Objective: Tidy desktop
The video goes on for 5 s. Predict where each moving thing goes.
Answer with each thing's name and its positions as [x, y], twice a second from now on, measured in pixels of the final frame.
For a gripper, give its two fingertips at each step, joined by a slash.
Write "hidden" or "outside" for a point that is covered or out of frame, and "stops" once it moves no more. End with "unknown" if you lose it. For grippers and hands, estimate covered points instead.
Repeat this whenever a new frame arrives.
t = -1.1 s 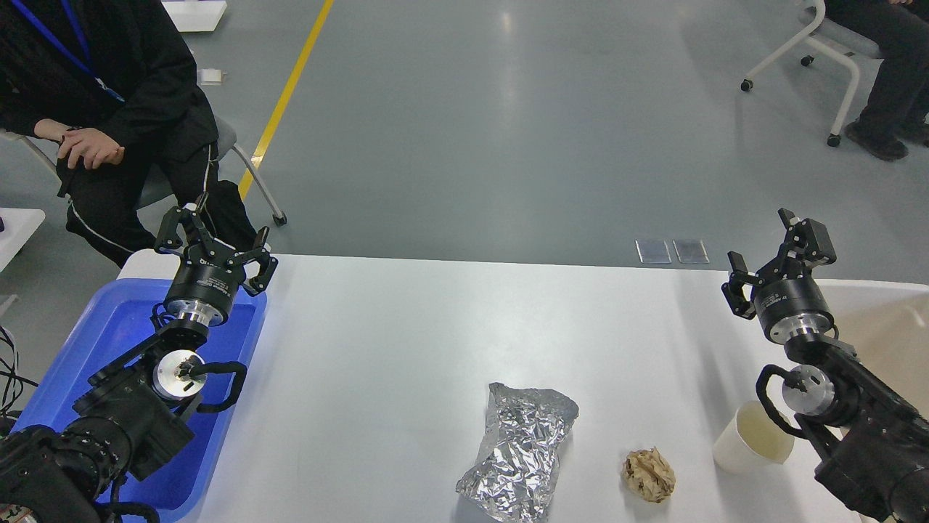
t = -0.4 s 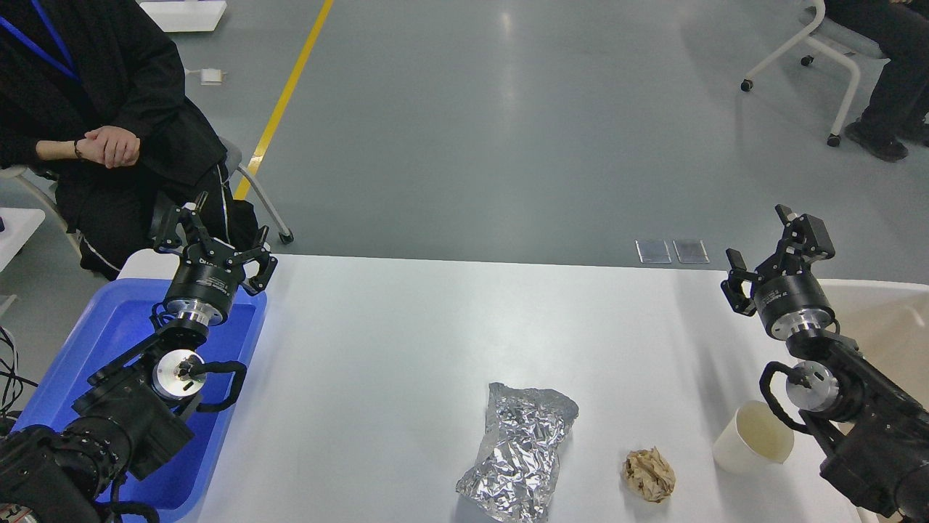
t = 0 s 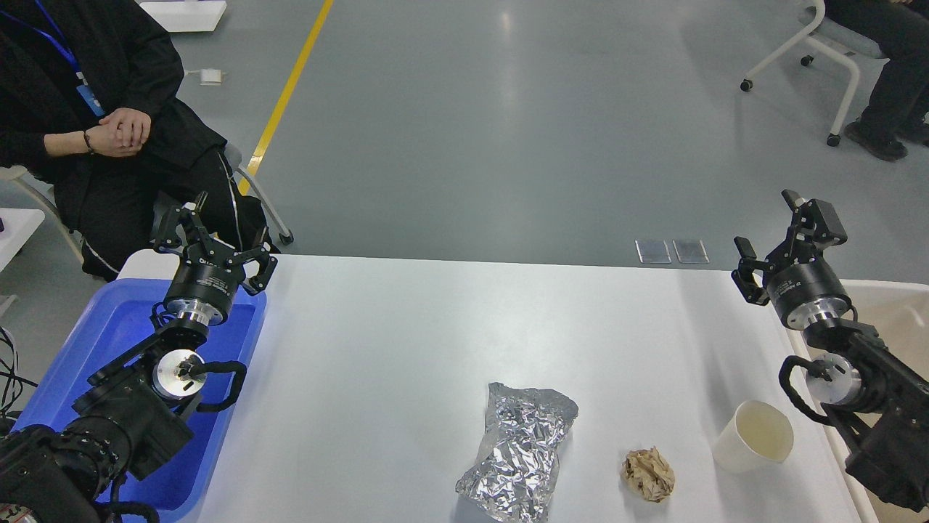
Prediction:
white paper cup: [753, 437] [753, 437] [753, 437] [753, 437] [753, 437] [753, 436] [750, 432] [752, 410] [801, 338] [840, 305] [878, 275]
robot's right gripper: [797, 186]/[752, 228] [785, 175]/[752, 229] [742, 231]/[762, 274] [730, 345]/[780, 349] [756, 433]/[808, 419] [757, 427]/[798, 415] [758, 402]/[758, 402] [750, 401]/[750, 401] [803, 323]/[803, 323] [862, 239]/[862, 239] [894, 225]/[894, 225]

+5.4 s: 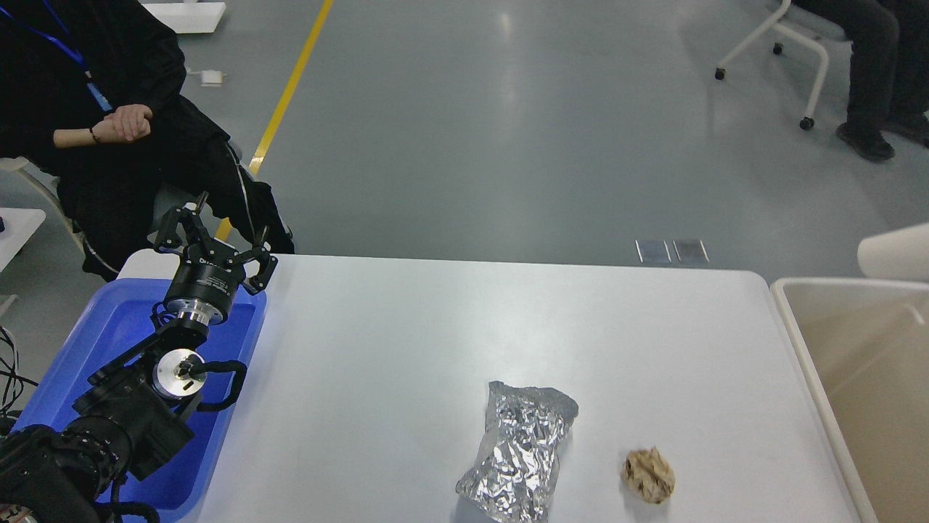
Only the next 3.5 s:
white paper cup: [909, 251] [922, 310] [922, 344] [922, 377] hidden hidden hidden hidden
robot's right gripper: outside outside outside outside outside outside outside/[918, 289] [871, 201]/[804, 237]

